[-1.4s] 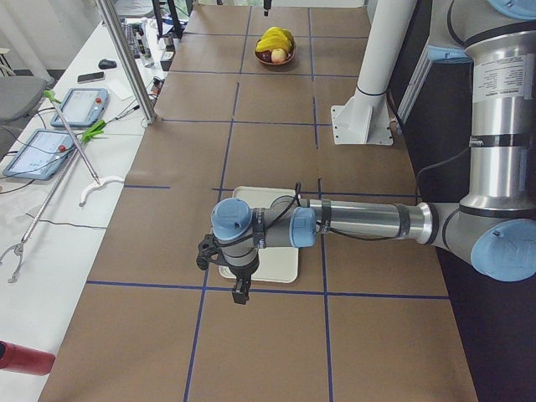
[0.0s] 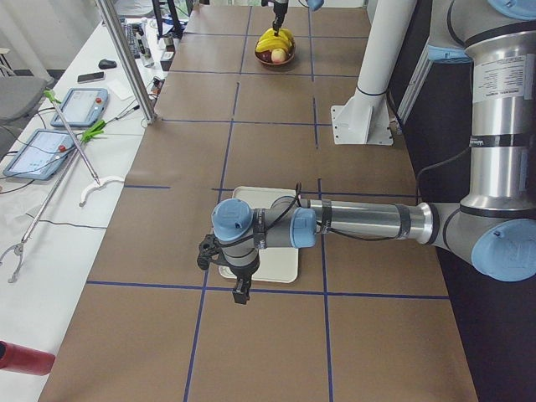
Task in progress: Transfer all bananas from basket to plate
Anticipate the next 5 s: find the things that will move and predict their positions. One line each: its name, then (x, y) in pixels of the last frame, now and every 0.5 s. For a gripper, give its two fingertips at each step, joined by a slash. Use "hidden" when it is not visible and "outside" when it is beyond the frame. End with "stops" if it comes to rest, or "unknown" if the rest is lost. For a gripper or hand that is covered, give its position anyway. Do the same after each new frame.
yellow banana: (273, 33) (268, 39) (263, 45) (258, 51) (256, 64) (256, 75) (258, 82) (259, 87) stops
robot's left gripper: (246, 297)/(254, 267) (243, 292)/(251, 262) (216, 259)/(231, 235) (214, 223)/(224, 201) (233, 184)/(235, 162) (248, 135)/(239, 115) (254, 108)/(243, 89) (256, 99)/(243, 81) (256, 100)/(243, 83) (257, 100)/(245, 83) (259, 100)/(248, 86)
robot's right gripper: (276, 35)/(278, 32) (270, 24)/(272, 22) (260, 29)/(261, 27) (264, 48)/(264, 47) (263, 67)/(263, 67) (263, 76)/(263, 77) (263, 87)/(263, 89) (264, 89)/(265, 90) (267, 87)/(267, 89) stops

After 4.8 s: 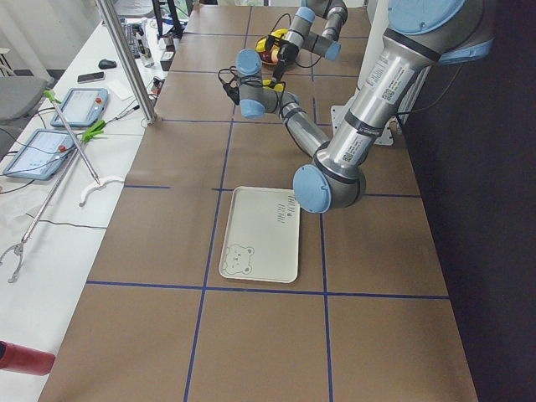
yellow banana: (263, 85) (263, 86) (264, 86) (264, 87) (262, 100) (255, 135) (249, 170) (250, 216) (250, 237) (250, 256) (251, 262)
robot's left gripper: (258, 100)/(247, 85) (259, 100)/(250, 87) (257, 96)/(253, 91) (257, 97)/(252, 92) (256, 100)/(252, 94) (250, 122)/(246, 117) (249, 172)/(244, 166) (249, 223)/(245, 215) (246, 260)/(243, 253) (244, 266)/(239, 254) (241, 248)/(232, 225)
robot's right gripper: (270, 88)/(270, 90) (270, 87)/(270, 90) (272, 89)/(271, 91) (274, 88)/(273, 91) (277, 80)/(275, 86) (273, 69)/(273, 71) (267, 63)/(268, 58) (267, 45)/(266, 38) (268, 38)/(266, 31) stops

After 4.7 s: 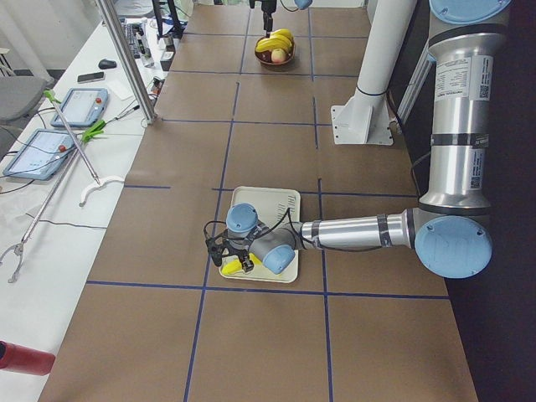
yellow banana: (281, 34) (281, 34) (281, 34) (281, 34) (281, 34) (280, 34) (279, 34) (274, 32) (264, 30) (254, 33) (247, 38)
robot's left gripper: (244, 265)/(237, 249) (237, 234)/(229, 210) (234, 207)/(227, 184) (236, 205)/(228, 182) (236, 205)/(228, 181) (236, 204)/(228, 181) (236, 202)/(228, 179) (237, 201)/(228, 178) (237, 201)/(228, 178) (239, 196)/(231, 174) (235, 178)/(229, 155)
robot's right gripper: (268, 38)/(265, 30) (270, 34)/(267, 26) (278, 29)/(275, 21) (282, 30)/(278, 22) (283, 33)/(280, 26) (284, 36)/(281, 30) (283, 37)/(282, 33) (282, 36)/(280, 33) (273, 22)/(272, 19) (264, 21)/(262, 18) (257, 41)/(256, 39)

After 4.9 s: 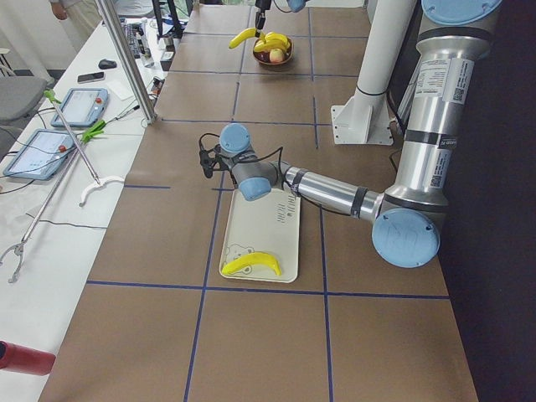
yellow banana: (246, 36) (249, 49) (252, 62) (253, 73) (251, 77) (249, 80) (249, 82) (248, 86) (247, 104) (243, 141) (239, 179)
robot's left gripper: (235, 181)/(229, 159) (235, 146)/(228, 124) (241, 116)/(231, 95) (247, 98)/(235, 79) (252, 88)/(240, 70) (254, 87)/(242, 70) (250, 84)/(244, 76) (248, 86)/(243, 79) (247, 103)/(242, 96) (241, 140)/(235, 134) (240, 186)/(234, 179)
robot's right gripper: (257, 38)/(256, 36) (258, 53)/(257, 52) (258, 63)/(258, 63) (260, 74)/(260, 75) (262, 79)/(262, 79) (265, 80)/(264, 81) (265, 80)/(264, 80) (267, 76)/(265, 78) (264, 65)/(264, 67) (256, 57)/(259, 56) (255, 55)/(256, 50)

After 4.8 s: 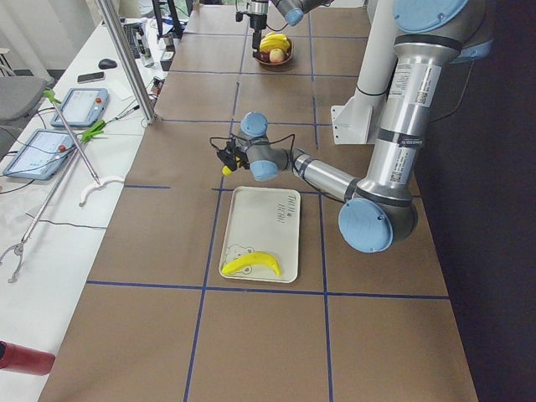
yellow banana: (241, 162) (236, 202) (234, 233) (237, 243) (244, 242) stops
robot's left gripper: (240, 168)/(234, 161) (238, 209)/(233, 201) (231, 241)/(226, 233) (235, 249)/(230, 240) (239, 248)/(232, 237) (248, 239)/(237, 218) (248, 209)/(239, 186) (245, 204)/(237, 181) stops
robot's right gripper: (255, 57)/(256, 53) (255, 54)/(256, 48) (257, 52)/(258, 47) (258, 52)/(258, 47) (258, 53)/(258, 47) (257, 51)/(257, 46) (263, 39)/(261, 31) (276, 29)/(272, 21) (276, 30)/(275, 21) (277, 37)/(279, 28) (279, 40)/(280, 32)

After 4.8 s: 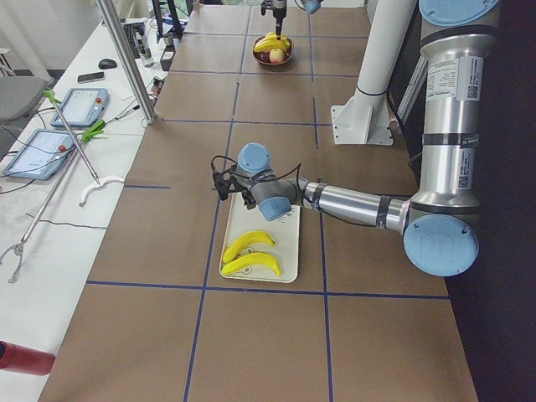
yellow banana: (272, 39) (272, 39) (272, 39) (272, 39) (272, 39) (268, 35) (261, 33) (255, 42) (249, 51) (255, 67) (259, 76)
robot's left gripper: (246, 203)/(238, 181) (246, 203)/(238, 181) (247, 203)/(239, 181) (248, 203)/(239, 181) (248, 204)/(239, 182) (249, 204)/(241, 182) (248, 193)/(241, 171) (245, 158)/(238, 137) (246, 135)/(237, 115) (247, 112)/(236, 94) (246, 92)/(232, 76)
robot's right gripper: (279, 39)/(280, 31) (280, 41)/(281, 34) (281, 43)/(281, 36) (281, 44)/(281, 37) (279, 44)/(279, 38) (275, 38)/(275, 33) (267, 34)/(267, 29) (257, 39)/(256, 35) (256, 56)/(256, 53) (260, 71)/(260, 67) (262, 88)/(263, 82)

